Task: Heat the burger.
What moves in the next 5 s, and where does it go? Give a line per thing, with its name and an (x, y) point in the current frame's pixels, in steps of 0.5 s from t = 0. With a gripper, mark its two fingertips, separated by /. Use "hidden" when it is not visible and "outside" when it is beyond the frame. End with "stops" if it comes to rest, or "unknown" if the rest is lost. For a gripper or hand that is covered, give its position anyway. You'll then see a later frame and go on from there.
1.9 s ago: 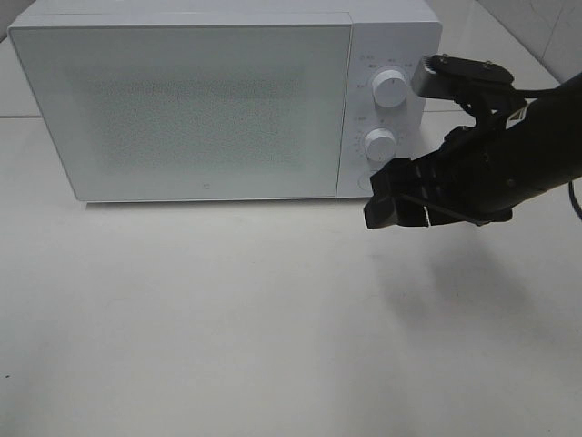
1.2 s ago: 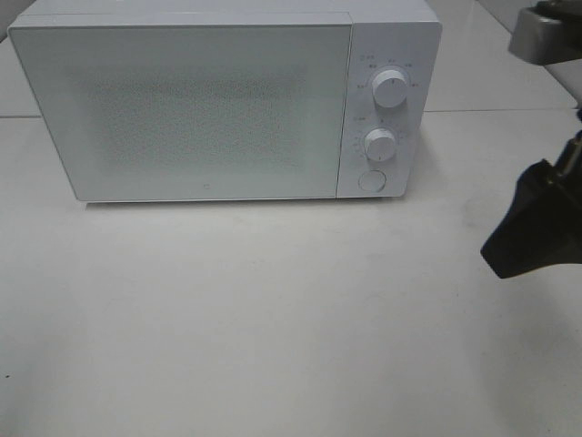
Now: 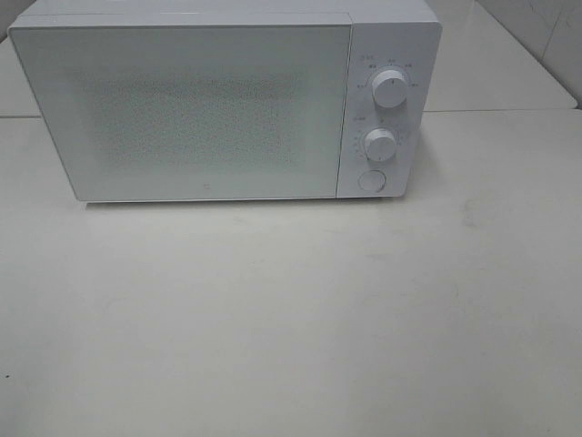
black robot gripper: outside outside outside outside outside (505, 136)/(513, 125) (436, 170)/(444, 163) (401, 192)/(409, 187) (401, 195)/(408, 194) (420, 190)/(422, 196) (417, 200)/(418, 207)

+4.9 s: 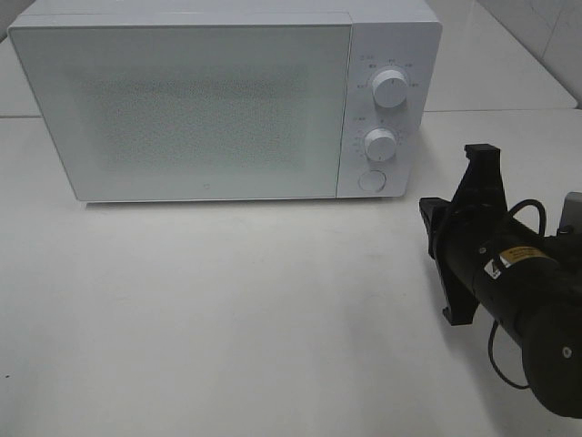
white microwave door: (191, 111) (191, 111) (191, 111) (191, 111) (191, 111) (191, 111) (168, 133) (138, 161) (109, 189) stops
black robot gripper: (422, 199)/(423, 207) (397, 202)/(397, 209) (387, 193)/(388, 200) (377, 184)/(378, 190) (370, 179)/(371, 186) (371, 177)/(372, 183) (370, 176)/(371, 182) (369, 175)/(370, 182) (368, 175)/(369, 181) (369, 187)/(370, 194) (367, 201)/(369, 207)

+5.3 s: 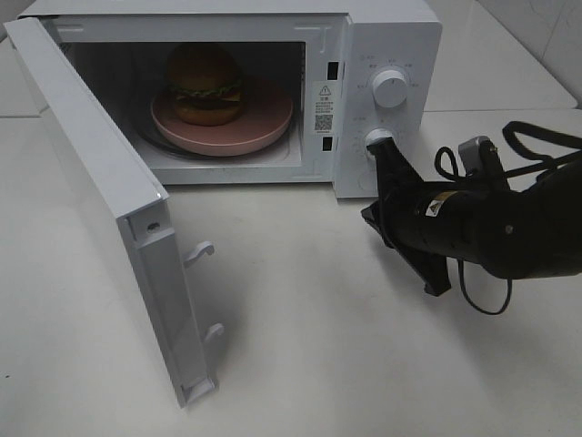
black robot gripper: (363, 211)/(366, 217) (372, 237)/(379, 240) (372, 246)/(381, 250) (408, 239)/(426, 233) (409, 219)/(435, 205) (350, 175)/(380, 164) (294, 160)/(320, 142) (263, 170)/(275, 127) (235, 177)/(236, 112) (233, 162)/(234, 108) (240, 141)/(238, 109)

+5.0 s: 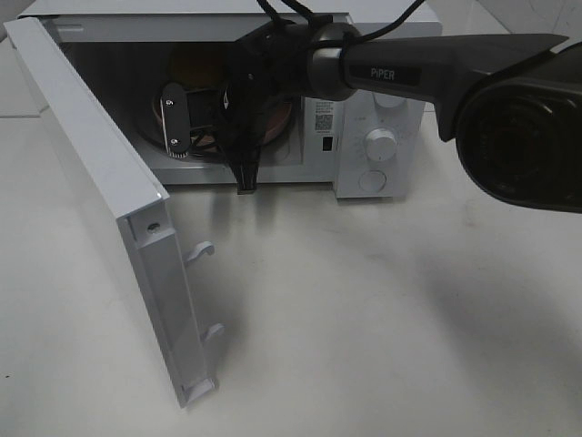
burger: (204, 85) (207, 82) (195, 90) (184, 93) (194, 107) (211, 121) (256, 138) (301, 156) (356, 172) (427, 186) (513, 171)
pink plate: (222, 116) (226, 114) (218, 120) (211, 120) (226, 134) (247, 150) (293, 173) (338, 195) (395, 217) (467, 237) (542, 228)
black robot gripper: (240, 141)/(238, 109) (244, 129)/(243, 118) (249, 136)/(248, 125) (255, 138)/(255, 127) (276, 160)/(276, 148) (302, 184)/(303, 171) (348, 220)/(351, 208) (394, 255)/(399, 245) (448, 289)/(452, 280) (514, 321)/(513, 312) (555, 309)/(552, 301)

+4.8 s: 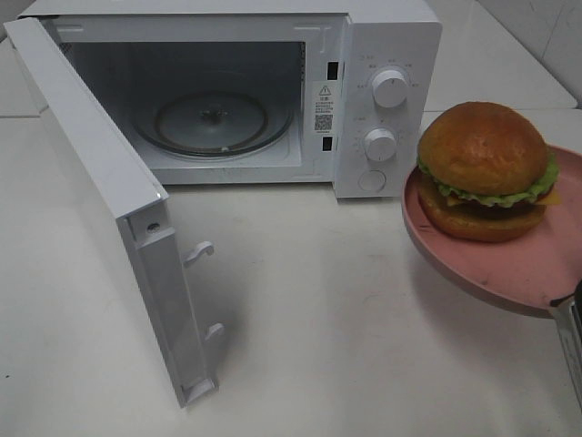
burger: (487, 172) (553, 169) (578, 172) (580, 169) hidden hidden hidden hidden hidden hidden hidden
pink plate: (523, 229) (571, 226) (580, 216) (580, 207) (580, 220) (580, 230) hidden hidden (580, 290) stops
black robot gripper: (555, 309)/(552, 301) outside outside (562, 246)/(564, 235) (552, 252)/(557, 241) (561, 249)/(567, 238) (571, 265)/(577, 254) (559, 282)/(568, 272) (542, 297)/(555, 287) (519, 260)/(552, 248) (514, 219)/(561, 209)

